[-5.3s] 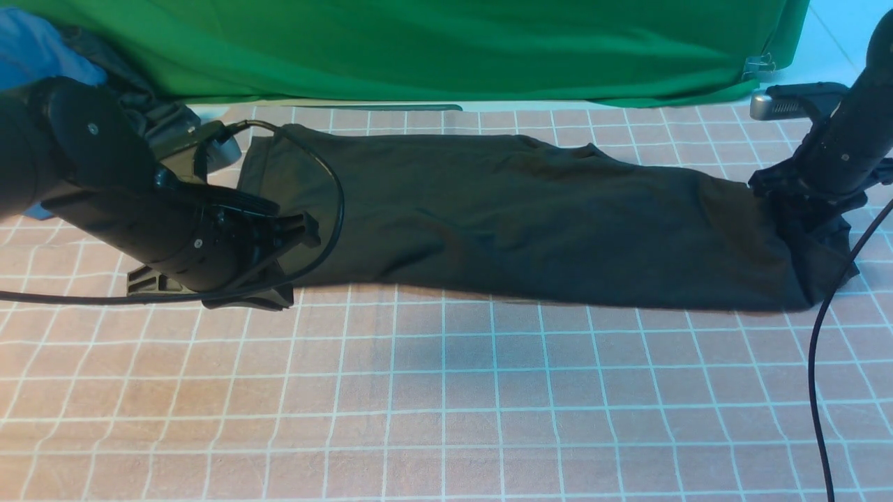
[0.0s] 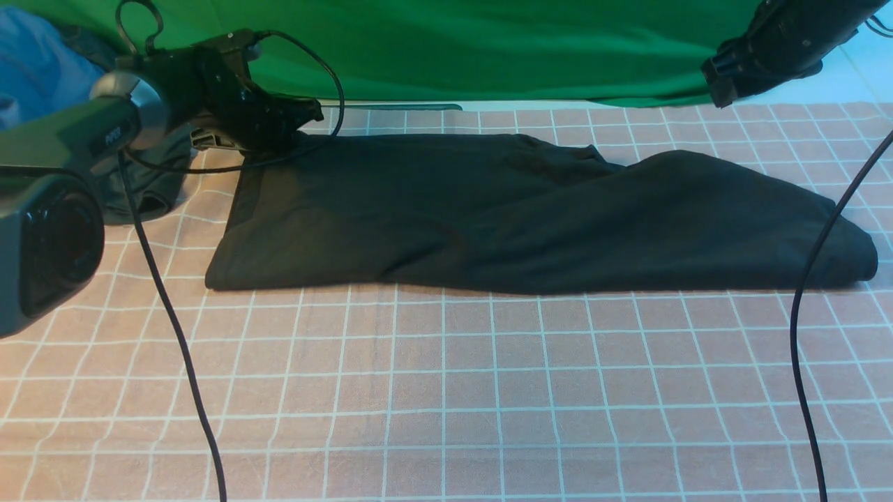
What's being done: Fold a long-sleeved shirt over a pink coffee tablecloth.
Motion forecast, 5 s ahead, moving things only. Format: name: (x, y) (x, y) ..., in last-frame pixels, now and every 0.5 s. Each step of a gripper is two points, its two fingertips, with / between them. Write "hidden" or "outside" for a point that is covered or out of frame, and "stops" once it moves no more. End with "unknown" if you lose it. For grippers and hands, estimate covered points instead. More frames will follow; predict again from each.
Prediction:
dark long-sleeved shirt: (513, 220) (511, 220) (509, 219) (506, 218) (504, 218) (501, 217) (499, 217) (494, 226) (480, 277) (466, 327) (457, 359)
robot's left gripper: (286, 141)/(294, 139) (254, 104)/(257, 103) (227, 91)/(232, 91) (164, 117)/(196, 114) (185, 189)/(187, 189) (189, 256)/(245, 246) (209, 266)/(213, 265) (189, 247)/(192, 247) (191, 240)/(194, 240) (124, 289)/(128, 288) (88, 421)/(95, 420)
robot's right gripper: (714, 97)/(751, 87) (715, 97)/(751, 87) (715, 102)/(751, 93) (732, 121)/(767, 113) (794, 144)/(797, 144) (793, 161)/(797, 160) (829, 164)/(851, 160) (814, 218)/(874, 220) (801, 263)/(818, 264) (870, 266)/(878, 266) (891, 404)/outside

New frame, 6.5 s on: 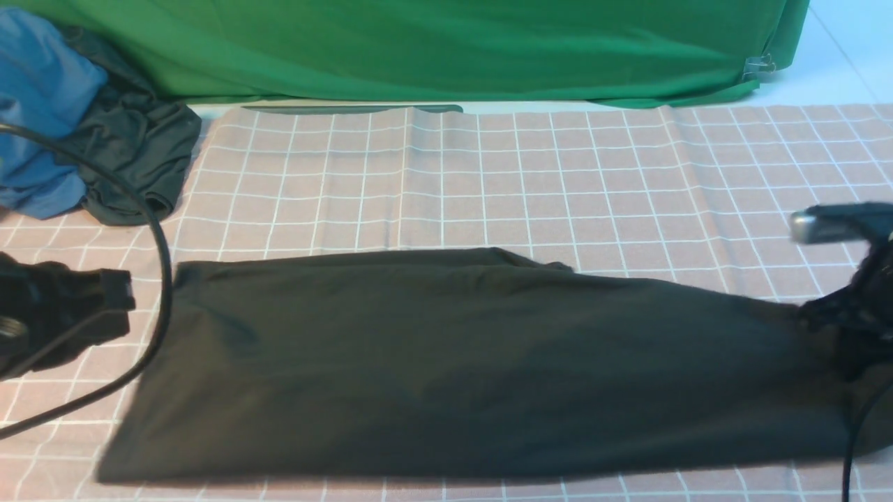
dark long-sleeved shirt: (470, 367) (530, 353) (458, 356) (433, 361) (409, 366) (399, 368) (399, 368) (399, 368) (396, 369) stops
robot's left gripper: (111, 319)/(113, 319) (112, 321)/(114, 320) (122, 319)/(124, 318) (122, 319)/(124, 318) (122, 319)/(124, 319) (122, 318)/(124, 318) (122, 321)/(124, 321) (122, 321)/(124, 320) (122, 321)/(124, 321) (106, 326)/(108, 326) (125, 385)/(127, 384)
robot's right gripper: (843, 374)/(858, 373) (878, 204)/outside (573, 150)/(589, 150) (344, 258)/(360, 258) (270, 282)/(291, 283) (251, 282)/(296, 274) (389, 266)/(393, 264) (319, 379)/(322, 377) (345, 306)/(349, 304) (384, 414)/(387, 411) (358, 414)/(361, 411)

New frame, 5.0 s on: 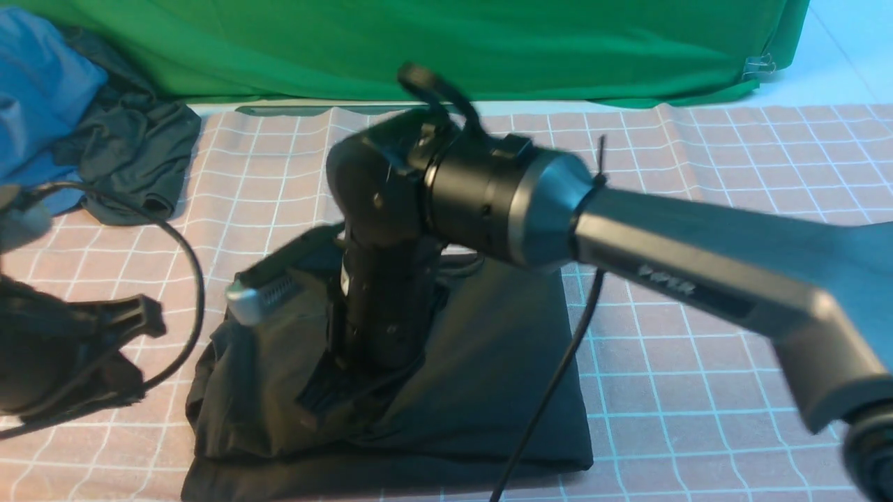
robot's left gripper: (125, 385)/(127, 384) (190, 384)/(221, 371) (214, 386)/(239, 378) (201, 341)/(206, 340) (211, 288)/(245, 276) (286, 408)/(287, 407) (250, 319)/(252, 319) (157, 312)/(159, 312) (140, 447)/(142, 447) (140, 435)/(142, 435) (140, 433)/(142, 432)
robot's right gripper: (358, 414)/(361, 411) (459, 260)/(463, 258) (512, 324)/(515, 320) (518, 346)/(521, 343) (563, 331)/(566, 327) (624, 290)/(627, 287) (648, 248)/(652, 245) (705, 149)/(714, 144) (577, 243)/(629, 222) (517, 312)/(574, 297) (521, 319)/(530, 316)

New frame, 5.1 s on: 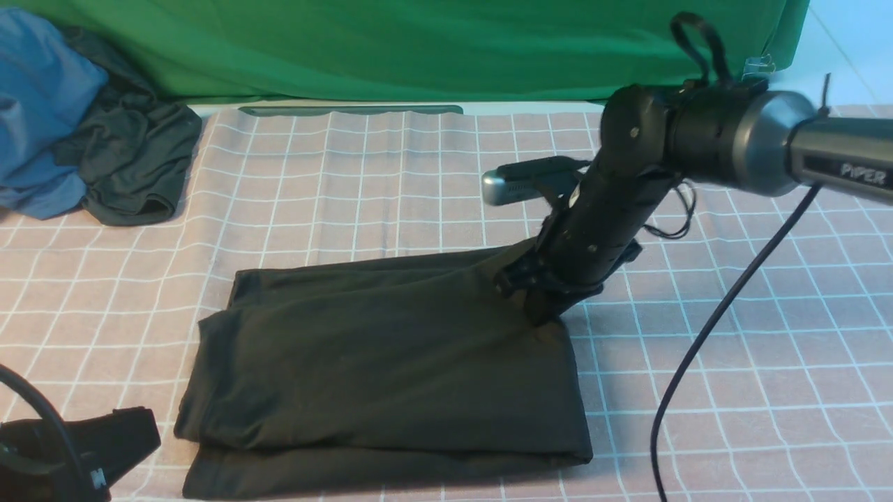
dark long-sleeved shirt: (391, 372) (462, 349) stops
robot's left gripper: (140, 432)/(142, 432) (139, 421)/(141, 420) (122, 414)/(124, 414) (122, 415)/(124, 414) (133, 380)/(135, 380) (115, 317)/(117, 317) (46, 322)/(48, 322) (41, 430)/(43, 429) stops
robot's right gripper: (528, 315)/(537, 313) (589, 297)/(620, 289) (723, 139)/(728, 137) outside outside outside outside outside outside outside outside

